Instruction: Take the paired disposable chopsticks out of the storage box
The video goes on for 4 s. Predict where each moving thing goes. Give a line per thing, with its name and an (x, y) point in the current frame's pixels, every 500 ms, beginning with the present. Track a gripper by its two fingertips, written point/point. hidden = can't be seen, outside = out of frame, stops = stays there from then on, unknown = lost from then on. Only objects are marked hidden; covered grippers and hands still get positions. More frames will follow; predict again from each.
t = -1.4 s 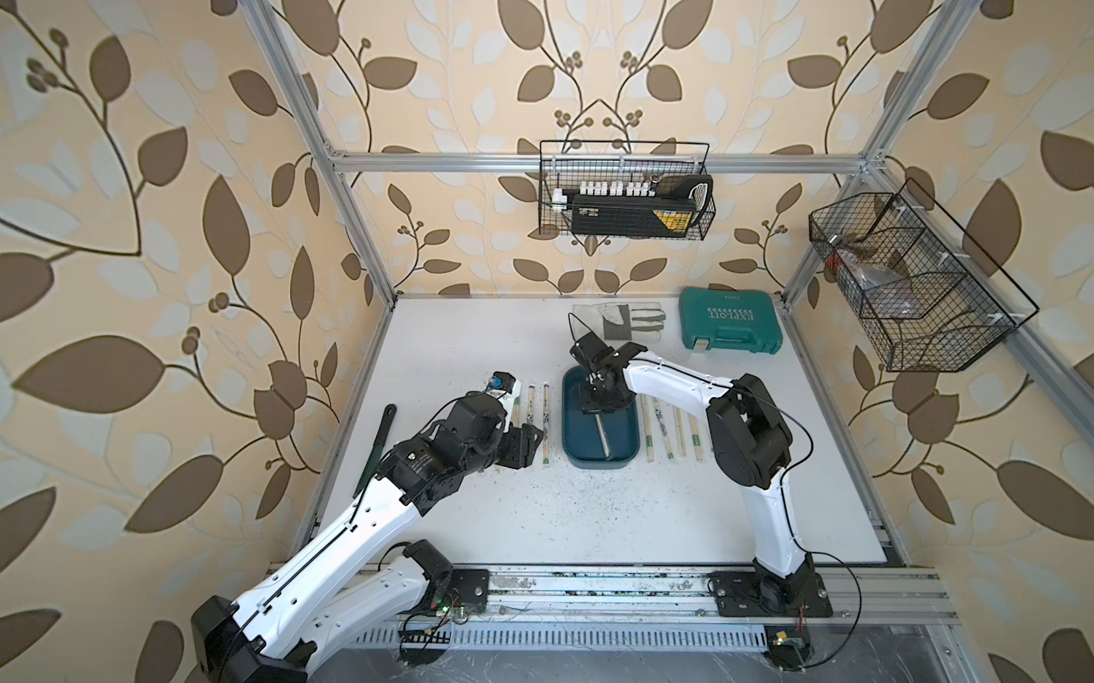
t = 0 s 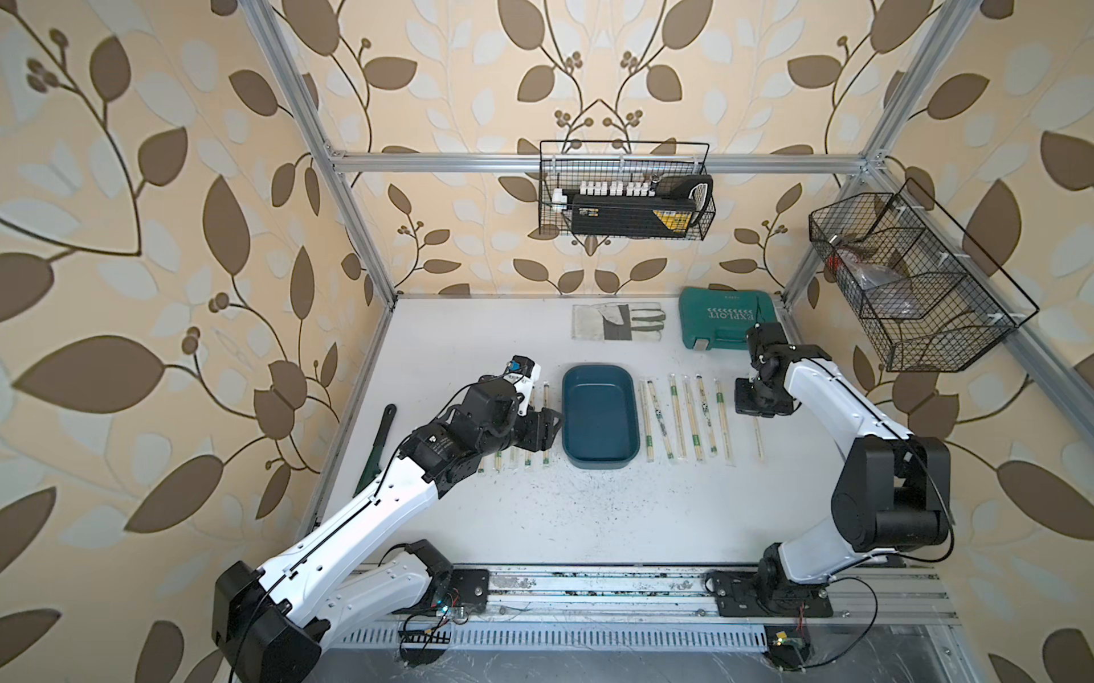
robot's left gripper: (534, 411)/(563, 419) (531, 420)/(560, 429) (530, 418)/(559, 427) (503, 409)/(543, 417) (428, 426)/(477, 424) (426, 430)/(472, 428) (433, 410)/(477, 411) (417, 410)/(459, 404) (422, 397)/(463, 392)
robot's right gripper: (752, 411)/(754, 411) (742, 409)/(744, 409) (736, 411)/(741, 412) (730, 394)/(750, 397) (727, 401)/(768, 405) (727, 402)/(767, 407) (727, 400)/(767, 406) (715, 399)/(754, 402) (704, 383)/(746, 382)

